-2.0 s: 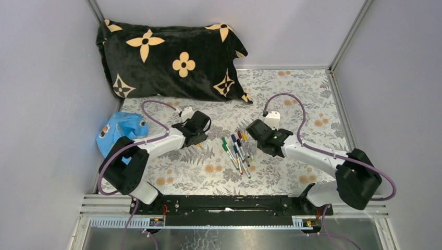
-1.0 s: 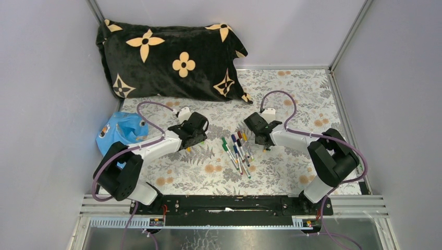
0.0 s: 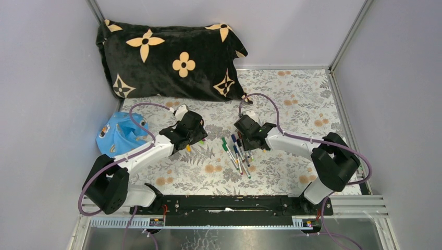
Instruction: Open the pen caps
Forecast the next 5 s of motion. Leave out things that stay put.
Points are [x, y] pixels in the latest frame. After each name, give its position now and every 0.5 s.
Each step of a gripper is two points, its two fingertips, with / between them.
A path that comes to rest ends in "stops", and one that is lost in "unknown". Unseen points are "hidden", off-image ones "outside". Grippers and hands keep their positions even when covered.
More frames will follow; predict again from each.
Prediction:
white pen with yellow tip: [249, 147] [249, 147] [249, 147] [243, 145] [238, 146] [236, 148] [234, 151] hidden hidden hidden hidden
yellow pen cap: hidden hidden hidden [236, 133] hidden hidden hidden [212, 126] hidden [200, 147] [201, 146]
robot's left gripper: [198, 136]/[205, 132] [198, 137]/[206, 133] [201, 137]/[209, 132] [219, 139]/[227, 134] [227, 142]/[234, 137] [230, 138]/[231, 137] [226, 137]/[226, 137] [212, 122]/[212, 122] [203, 131]/[204, 130] [194, 146]/[196, 144] [193, 147]/[196, 145]
robot's right gripper: [246, 146]/[255, 144] [247, 151]/[255, 149] [250, 151]/[252, 150] [241, 149]/[243, 148] [237, 152]/[239, 152] [234, 154]/[236, 153] [231, 156]/[233, 155] [239, 175]/[241, 175] [248, 153]/[251, 152] [261, 144]/[263, 144] [261, 144]/[264, 144]

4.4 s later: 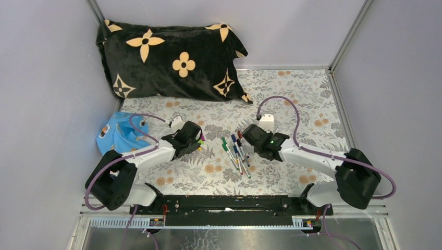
brown pen cap: [240, 135] [240, 135] [240, 135] [240, 135] hidden hidden hidden hidden hidden hidden [209, 123]
robot's left gripper: [194, 145]/[196, 144] [193, 147]/[196, 145] [189, 143]/[197, 137] [192, 142]/[200, 136] [193, 142]/[200, 136] [193, 142]/[201, 137] [205, 140]/[213, 134] [218, 140]/[226, 134] [222, 138]/[225, 135] [221, 136]/[221, 136] [214, 129]/[214, 129]
robot's right gripper: [261, 144]/[263, 144] [261, 144]/[264, 144] [255, 141]/[268, 141] [246, 144]/[254, 142] [243, 149]/[251, 146] [244, 148]/[246, 147] [242, 148]/[244, 147] [230, 152]/[232, 151] [228, 153]/[229, 152] [226, 153]/[228, 152] [228, 162]/[229, 162]

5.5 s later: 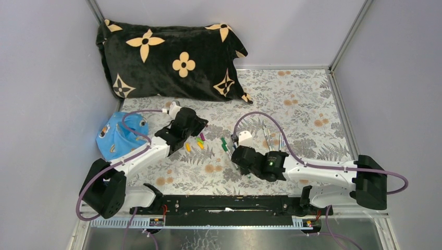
brown pen cap: [207, 125] hidden [202, 148] [201, 148] [201, 148] [201, 148] hidden hidden hidden hidden hidden
robot's left gripper: [206, 122]/[206, 121] [197, 146]/[197, 146] [192, 149]/[197, 146] [191, 146]/[198, 140] [196, 148]/[204, 141] stops
robot's right gripper: [239, 164]/[241, 163] [256, 148]/[258, 147] [261, 145]/[263, 145] [256, 146]/[267, 143] [241, 146]/[252, 142] [239, 155]/[249, 149] [238, 156]/[246, 151] stops

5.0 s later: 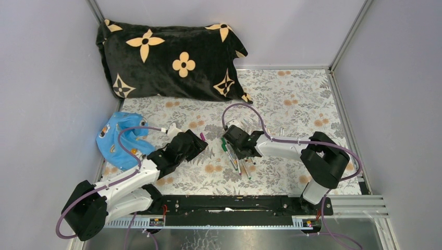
white pen with pink cap: [244, 166] [244, 165] [247, 159] [250, 163] [250, 163] [245, 144] stops
robot's right gripper: [239, 154]/[244, 151] [238, 153]/[242, 151] [238, 151]/[242, 149] [237, 150]/[240, 148] [241, 151]/[247, 148] [250, 163]/[258, 160] [252, 167]/[255, 165] [254, 166]/[257, 165] [265, 147]/[269, 147] [277, 139]/[281, 139] [274, 142]/[277, 142]

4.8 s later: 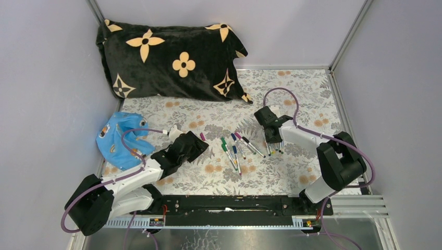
white pen with dark blue tip: [239, 146] [239, 146] [239, 146] [239, 146] [239, 146] [239, 146] [239, 147] [238, 148] [235, 148] [230, 147] hidden
robot's left gripper: [200, 151]/[208, 144] [200, 151]/[208, 144] [200, 151]/[208, 144] [200, 150]/[208, 143] [200, 150]/[208, 143] [200, 149]/[208, 143] [200, 149]/[208, 143] [204, 149]/[212, 142] [214, 143]/[222, 136] [217, 144]/[225, 137] [219, 142]/[225, 136]
robot's right gripper: [274, 140]/[278, 139] [273, 144]/[279, 143] [268, 137]/[278, 135] [244, 146]/[251, 142] [239, 151]/[246, 148] [237, 153]/[243, 149] [238, 152]/[241, 151] [240, 151]/[243, 149] [236, 155]/[239, 153] [229, 158]/[232, 155] [227, 159]/[230, 157]

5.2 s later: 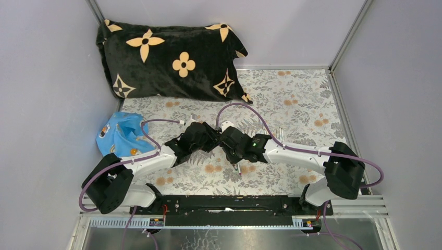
brown pen cap: hidden hidden hidden hidden hidden [201, 148] [201, 148] [199, 151] [197, 159] stops
white pen with dark blue tip: hidden hidden hidden hidden hidden hidden [248, 162] hidden [278, 142] stops
dark blue pen cap: hidden hidden hidden hidden hidden hidden [214, 131] hidden [203, 146] stops
robot's left gripper: [220, 141]/[225, 136] [221, 140]/[221, 140] [221, 138]/[221, 138] [223, 137]/[223, 137] [221, 137]/[221, 137] [224, 135]/[224, 135] [213, 126]/[213, 126] [199, 145]/[199, 145] [198, 145]/[201, 142] [197, 145]/[201, 141] [194, 147]/[199, 142]
robot's right gripper: [227, 159]/[230, 157] [227, 158]/[230, 156] [226, 158]/[232, 154] [225, 156]/[232, 151] [224, 153]/[226, 152] [228, 152]/[230, 151] [246, 158]/[248, 157] [271, 141]/[273, 141] [273, 141]/[275, 140] [270, 141]/[278, 139] [268, 134]/[279, 132]

